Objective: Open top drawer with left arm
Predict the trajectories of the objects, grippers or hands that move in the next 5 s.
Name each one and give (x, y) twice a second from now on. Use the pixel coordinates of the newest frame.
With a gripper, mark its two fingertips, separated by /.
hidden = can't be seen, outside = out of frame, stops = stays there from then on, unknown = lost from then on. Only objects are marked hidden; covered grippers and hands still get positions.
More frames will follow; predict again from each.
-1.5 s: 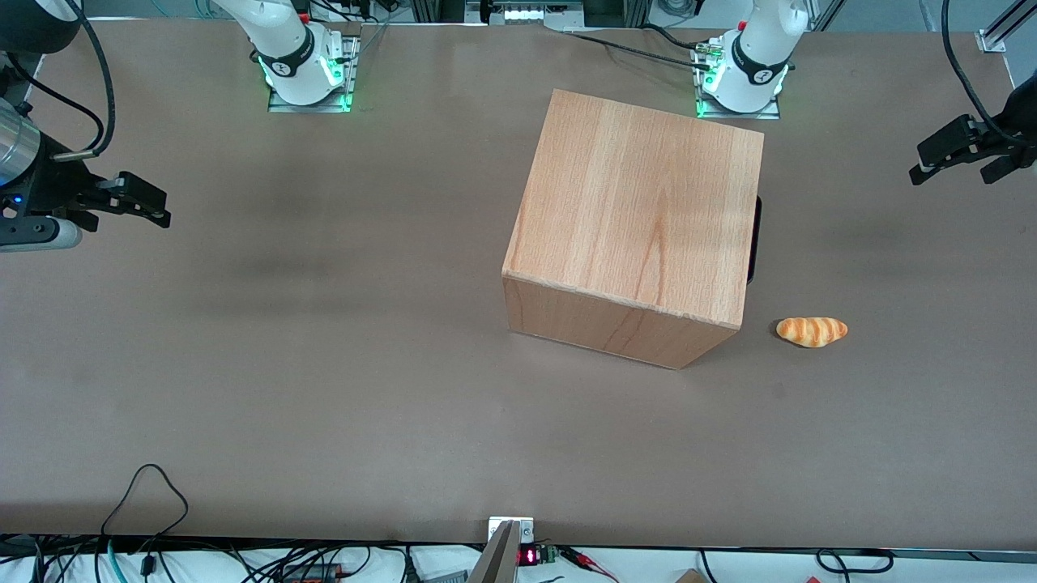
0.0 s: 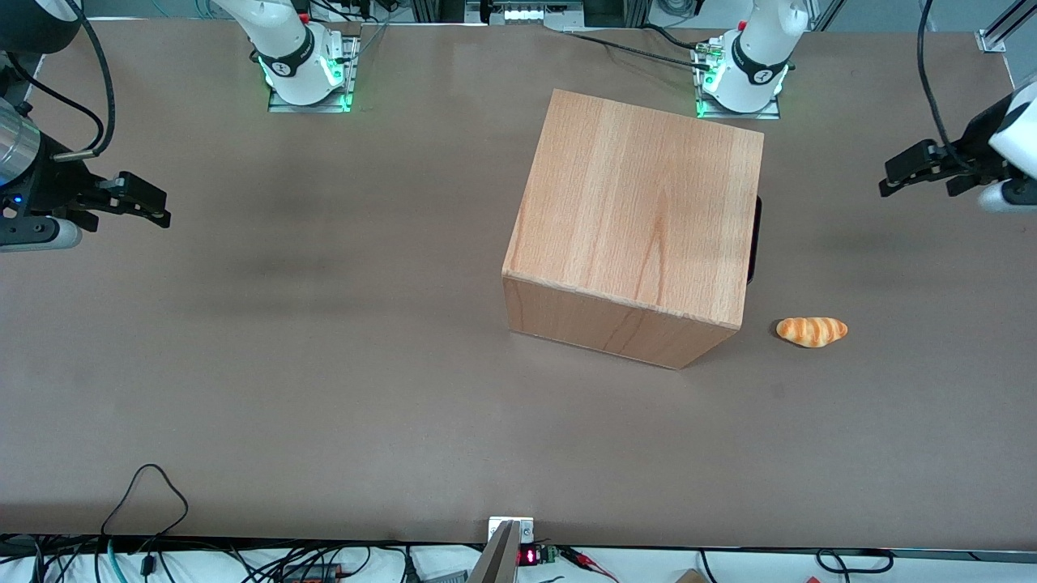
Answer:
wooden top drawer with black handle: (669, 240) (669, 240) (669, 240) (669, 240) (669, 240) (669, 240) (671, 240) (675, 241) (696, 245) (736, 252) (782, 262)
gripper: (887, 189)/(950, 189) (837, 206)/(890, 210) (799, 227)/(848, 240) (768, 231)/(812, 247) (759, 239)/(800, 256) (755, 248)/(797, 264) (752, 256)/(793, 272) (754, 263)/(796, 279) (769, 267)/(810, 282) (819, 276)/(861, 289) (871, 287)/(915, 301)

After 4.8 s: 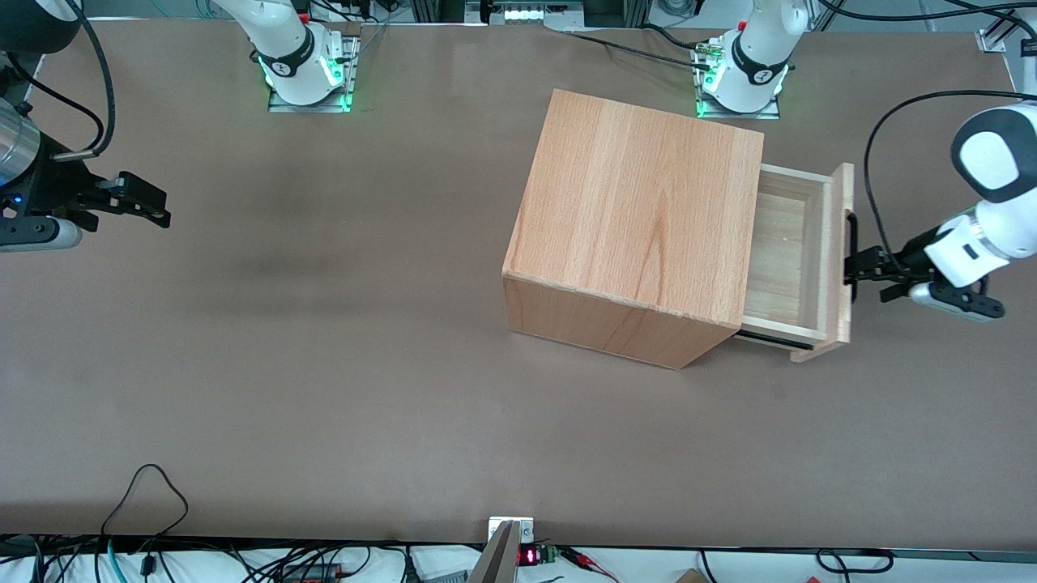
wooden top drawer with black handle: (760, 258) (804, 266) (828, 270) stops
gripper: (844, 282)/(887, 295) (893, 292)/(938, 305) (924, 294)/(973, 308) (961, 282)/(1012, 294) (987, 261)/outside (998, 222)/outside (961, 188)/(1026, 185) (918, 179)/(984, 172) (908, 180)/(972, 172) stops

